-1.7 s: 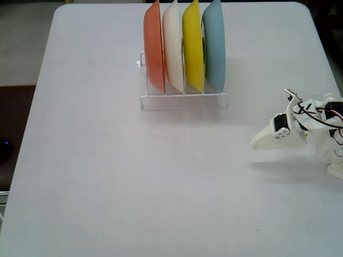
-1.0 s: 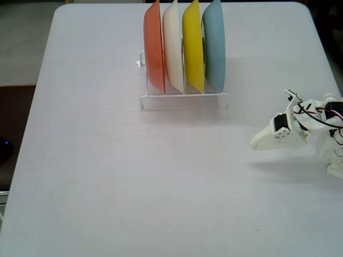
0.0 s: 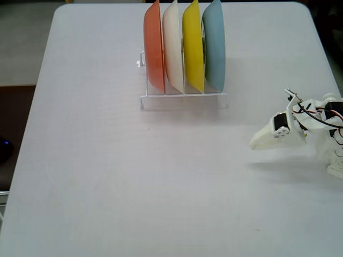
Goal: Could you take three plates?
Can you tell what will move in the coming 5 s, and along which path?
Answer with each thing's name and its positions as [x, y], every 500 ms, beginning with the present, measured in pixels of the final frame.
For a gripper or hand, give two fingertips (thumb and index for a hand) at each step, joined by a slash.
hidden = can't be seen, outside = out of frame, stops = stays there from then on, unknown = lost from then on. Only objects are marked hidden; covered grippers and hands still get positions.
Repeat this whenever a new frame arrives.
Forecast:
blue plate: [214, 46] [214, 46] [214, 46] [214, 46] [214, 46] [215, 46] [229, 45] [243, 44] [249, 53] [232, 68] [207, 70]
gripper: [250, 141]/[250, 141] [240, 124]/[240, 124] [251, 79]/[251, 79] [237, 45]/[230, 41] [227, 34]/[213, 28] [223, 30]/[215, 27] [219, 7]/[218, 7] outside [289, 6]/[289, 5] [267, 16]/[267, 15] [251, 17]/[252, 16]

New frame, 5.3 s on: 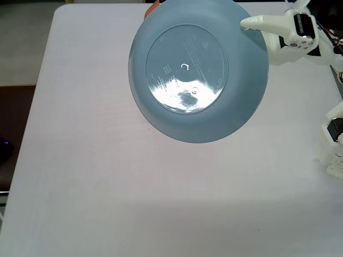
blue plate: [198, 69] [196, 74] [195, 82] [188, 92] [160, 127] hidden hidden hidden hidden hidden hidden
yellow plate: hidden hidden [193, 46] [193, 46] [193, 46] [193, 46] [195, 46] [198, 45] [204, 48] [212, 56] [220, 63]
human hand: outside [117, 45]/[135, 57] [135, 53]/[148, 64] [132, 63]/[145, 72] [109, 84]/[126, 93] outside outside outside outside outside outside
gripper: [248, 15]/[249, 15] [242, 22]/[243, 22] [236, 32]/[236, 31] [234, 31]/[254, 17] [232, 34]/[242, 17] [223, 24]/[222, 22] [210, 27]/[197, 17] [198, 24]/[194, 21] [206, 5]/[205, 4] outside outside

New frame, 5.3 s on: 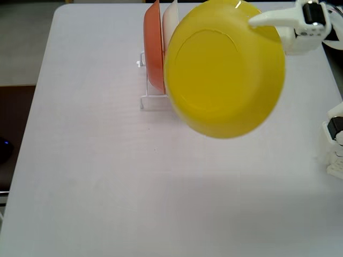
yellow plate: [225, 68] [211, 71] [197, 74] [184, 77] [185, 74] [186, 71] hidden hidden hidden hidden hidden
human hand: outside outside outside [135, 152]/[158, 139] [140, 136]/[159, 135] [145, 119]/[160, 132] outside outside outside outside outside
gripper: [253, 18]/[253, 17] [234, 22]/[234, 21] [228, 23]/[229, 23] [228, 24]/[229, 23] [229, 22]/[229, 22] [220, 34]/[239, 16] [209, 33]/[219, 18] [199, 17]/[199, 15] [190, 15]/[184, 8] [183, 21]/[174, 10] [179, 18]/[179, 17]

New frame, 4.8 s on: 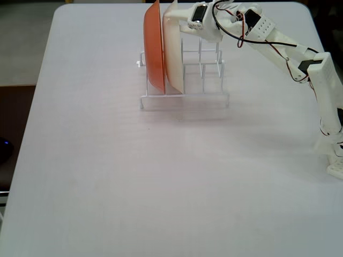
cream white plate: [173, 47] [179, 46] [203, 26] [220, 29] [219, 38] [214, 47] [208, 56] [208, 56] [207, 52] [198, 47] hidden
human hand: outside outside outside outside outside outside [109, 126]/[120, 130] [164, 117]/[174, 115] [170, 95]/[174, 111] [163, 92]/[171, 111] outside
gripper: [178, 23]/[172, 16] [183, 12]/[183, 12] outside outside [276, 5]/[277, 5] [266, 9]/[267, 9] [266, 10]/[267, 10] [268, 9]/[268, 8] [267, 8]/[271, 7] [251, 19]/[278, 2] [228, 64]/[230, 45]

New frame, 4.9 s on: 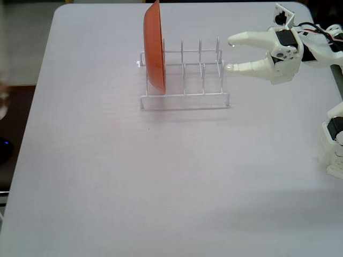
gripper: [228, 57]/[233, 36] [232, 83]/[232, 77] [247, 98]/[247, 98] [247, 114]/[247, 114] [245, 128]/[245, 128] [243, 132]/[243, 132] [247, 138]/[247, 138] [251, 142]/[251, 142] stops

